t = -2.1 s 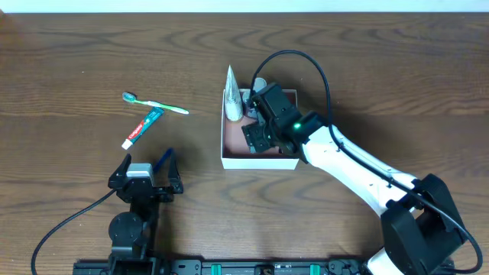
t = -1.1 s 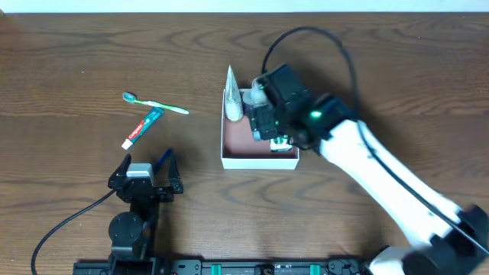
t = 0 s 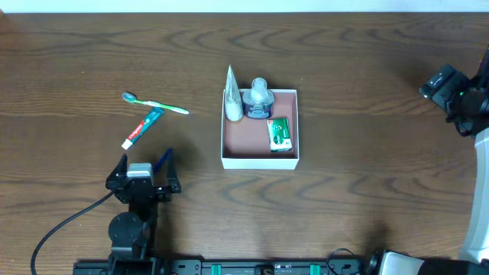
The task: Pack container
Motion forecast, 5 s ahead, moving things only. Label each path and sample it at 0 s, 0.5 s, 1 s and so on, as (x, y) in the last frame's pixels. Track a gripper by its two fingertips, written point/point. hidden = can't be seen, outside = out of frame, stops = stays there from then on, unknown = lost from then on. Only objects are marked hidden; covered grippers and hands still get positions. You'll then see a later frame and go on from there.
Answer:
blue razor: (157, 166) (157, 166) (157, 166) (157, 166) (157, 166) (156, 166) (163, 163) (163, 167) (178, 128) (254, 137) hidden
robot's left gripper: (127, 156)/(168, 154) (126, 162)/(168, 160) (145, 149)/(183, 150) (155, 158)/(189, 162) (150, 152)/(178, 155) (152, 165)/(173, 166) (162, 165)/(166, 165) (163, 168)/(165, 168) (180, 129)/(181, 129) (253, 134)/(253, 134) (256, 142)/(256, 143)

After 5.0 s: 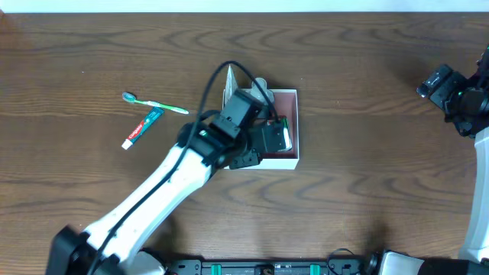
Colgate toothpaste tube: (143, 128) (143, 128) (143, 128) hidden (143, 128) (143, 128) (145, 128) (157, 130) (163, 131) (174, 120) (199, 93)
robot's left gripper: (256, 142)/(256, 143) (258, 130)/(259, 155) (266, 113)/(271, 150) (160, 74)/(200, 99) (111, 103)/(150, 111) (124, 127)/(157, 139) (128, 129)/(159, 141) (150, 133)/(164, 138) (158, 135)/(162, 136) (170, 132)/(173, 132) (175, 83)/(179, 84)

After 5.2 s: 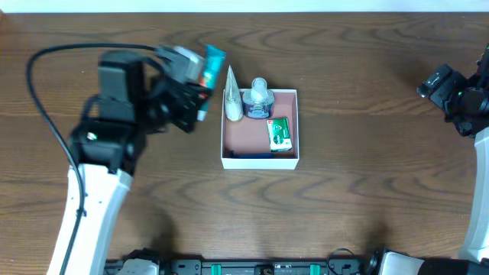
Colgate toothpaste tube: (209, 82) hidden hidden hidden hidden (251, 147) stops
robot's left gripper: (209, 90)/(212, 92) (252, 126)/(254, 130) (250, 137)/(250, 140) (252, 122)/(251, 152) (286, 109)/(282, 145) (205, 28)/(244, 64) (110, 73)/(151, 67) (141, 108)/(176, 102) (136, 108)/(168, 90) (140, 109)/(170, 90) (138, 119)/(166, 99)

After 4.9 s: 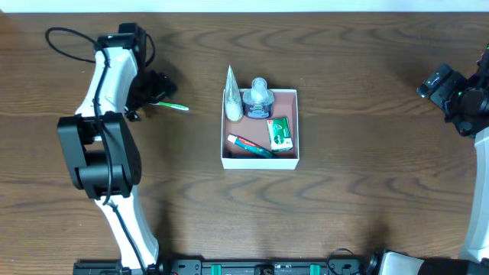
green toothbrush: (154, 102) (154, 102) (154, 102) (153, 107) (149, 122) (150, 118) (152, 113) (154, 106) (157, 99) (197, 66) (244, 91)
robot's left gripper: (140, 118)/(168, 99) (139, 119)/(166, 99) (138, 117)/(165, 97) (138, 125)/(164, 106) (139, 125)/(164, 108) (150, 128)/(161, 121) (157, 119)/(167, 113) (162, 115)/(163, 114) (160, 107)/(161, 107) (191, 63)/(191, 63) (249, 106)/(249, 107)

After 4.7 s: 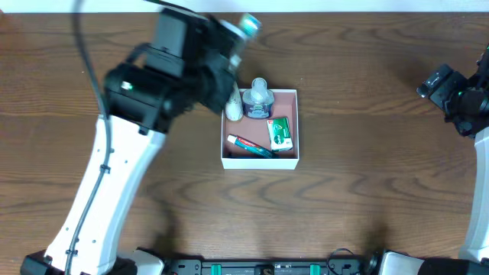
green toothbrush: (231, 61) (253, 111) (259, 131) (257, 147) hidden (256, 154) stops
robot's left gripper: (228, 78)/(229, 79) (248, 119)/(248, 120) (249, 131)/(249, 132) (251, 123)/(255, 146) (265, 119)/(266, 165) (227, 149)/(227, 202) (182, 178)/(217, 218) (112, 173)/(166, 173) (82, 161)/(131, 147) (108, 142)/(155, 141) (127, 149)/(170, 151)

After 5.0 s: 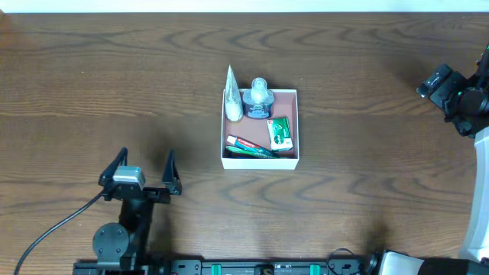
robot's left gripper: (127, 149)/(170, 151) (138, 148)/(179, 153) (145, 153)/(184, 157) stops
robot's right gripper: (428, 84)/(462, 113) (428, 84)/(462, 113) (428, 84)/(462, 113) (428, 84)/(462, 113) (428, 84)/(462, 113) (428, 84)/(462, 113) (399, 87)/(443, 108) (386, 109)/(429, 117) (372, 137)/(419, 133) (364, 146)/(409, 140) (346, 156)/(387, 148)

